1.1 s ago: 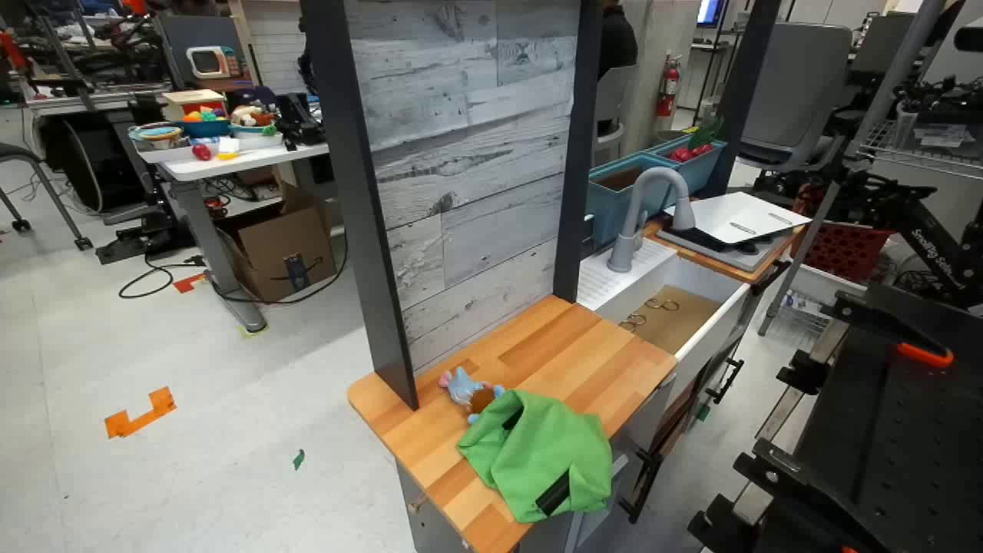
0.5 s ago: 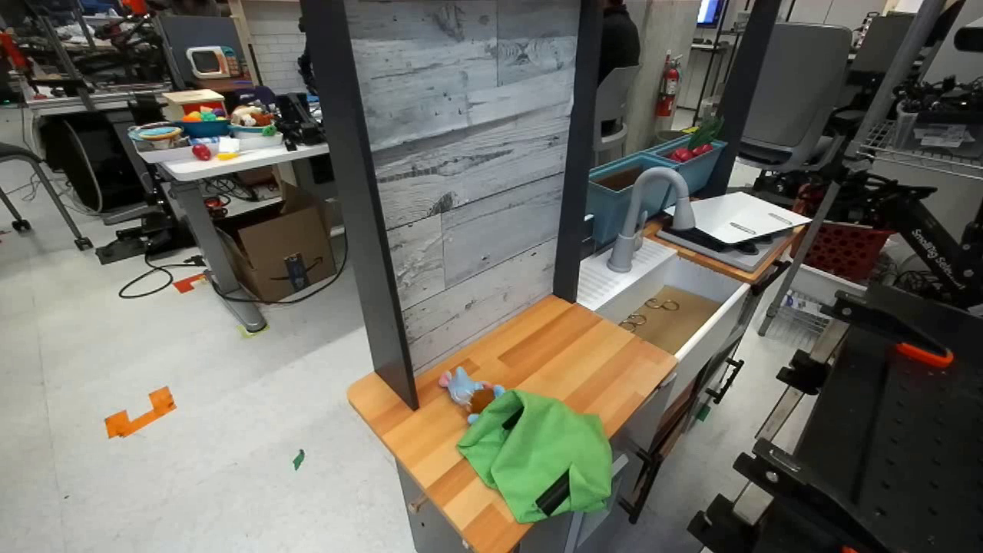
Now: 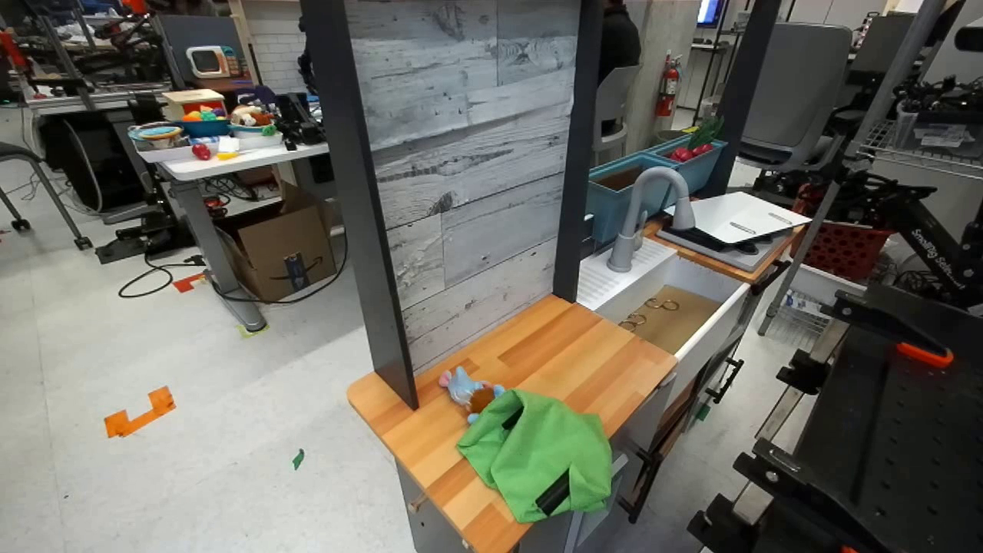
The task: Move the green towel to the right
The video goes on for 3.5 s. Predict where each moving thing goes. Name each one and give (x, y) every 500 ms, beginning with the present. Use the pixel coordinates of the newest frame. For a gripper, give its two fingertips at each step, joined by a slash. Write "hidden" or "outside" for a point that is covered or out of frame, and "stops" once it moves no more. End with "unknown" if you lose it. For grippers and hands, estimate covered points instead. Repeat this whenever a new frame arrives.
green towel: (539, 453) (539, 453) (539, 453) (539, 453) (539, 453) (546, 426) (553, 396) (574, 356)
blue and brown plush toy: (473, 395) (473, 395) (473, 395) (473, 395) (473, 395) (472, 384) (470, 372) (473, 368)
gripper: outside (880, 146)/(824, 146) (758, 310)/(698, 327) (653, 395)/(593, 421) (604, 424)/(548, 450) (590, 432)/(536, 456) (601, 392)/(548, 408) (626, 357)/(573, 360)

